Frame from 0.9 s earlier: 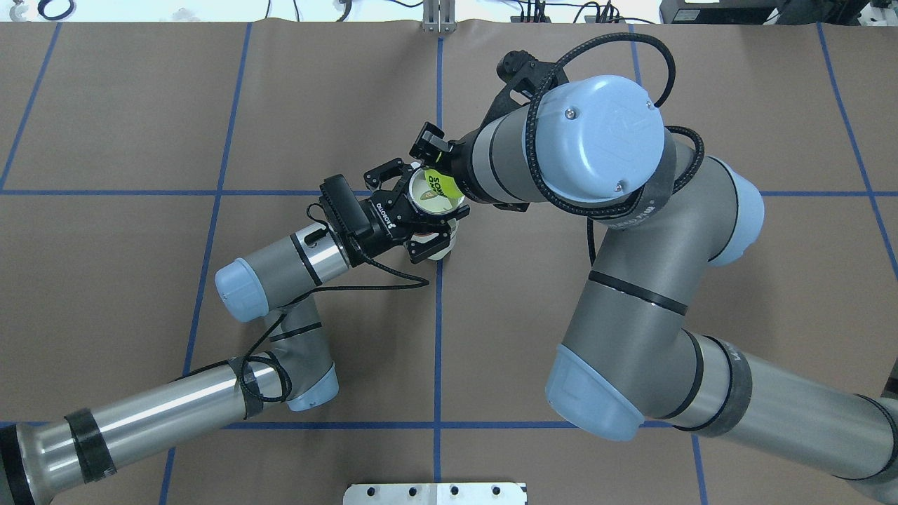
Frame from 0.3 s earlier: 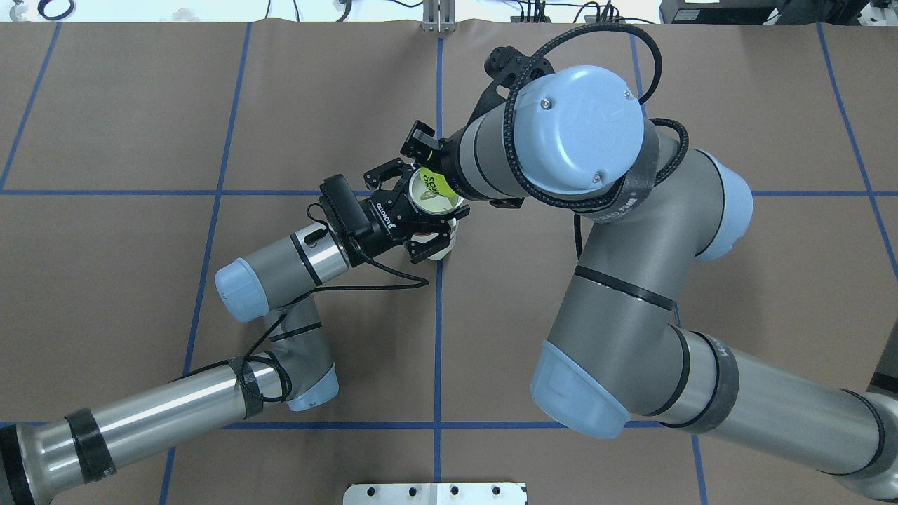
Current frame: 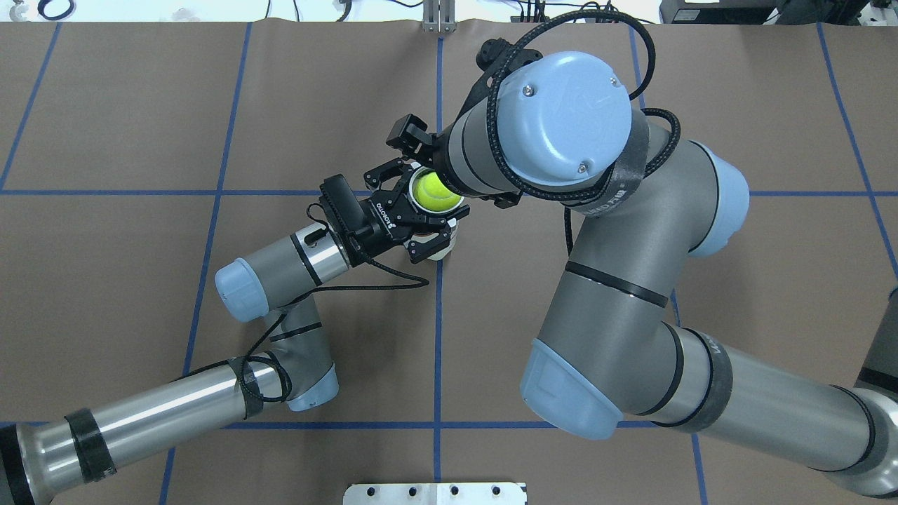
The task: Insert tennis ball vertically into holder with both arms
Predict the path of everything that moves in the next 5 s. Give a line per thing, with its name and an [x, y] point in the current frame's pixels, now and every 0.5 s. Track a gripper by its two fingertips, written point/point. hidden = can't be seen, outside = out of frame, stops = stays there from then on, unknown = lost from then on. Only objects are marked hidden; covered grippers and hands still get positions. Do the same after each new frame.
yellow tennis ball: [436, 191] [436, 204] [437, 211] stops
robot's left gripper: [440, 165]/[467, 207] [441, 165]/[468, 207] [442, 161]/[471, 204] [446, 152]/[475, 197] [433, 123]/[464, 167] [398, 74]/[427, 119] [298, 0]/[325, 47] outside outside outside outside
robot's right gripper: [413, 156]/[470, 188] [412, 154]/[474, 187] [474, 111]/[538, 138] [614, 48]/[680, 63] [752, 1]/[819, 4] [895, 9]/outside outside outside outside outside outside

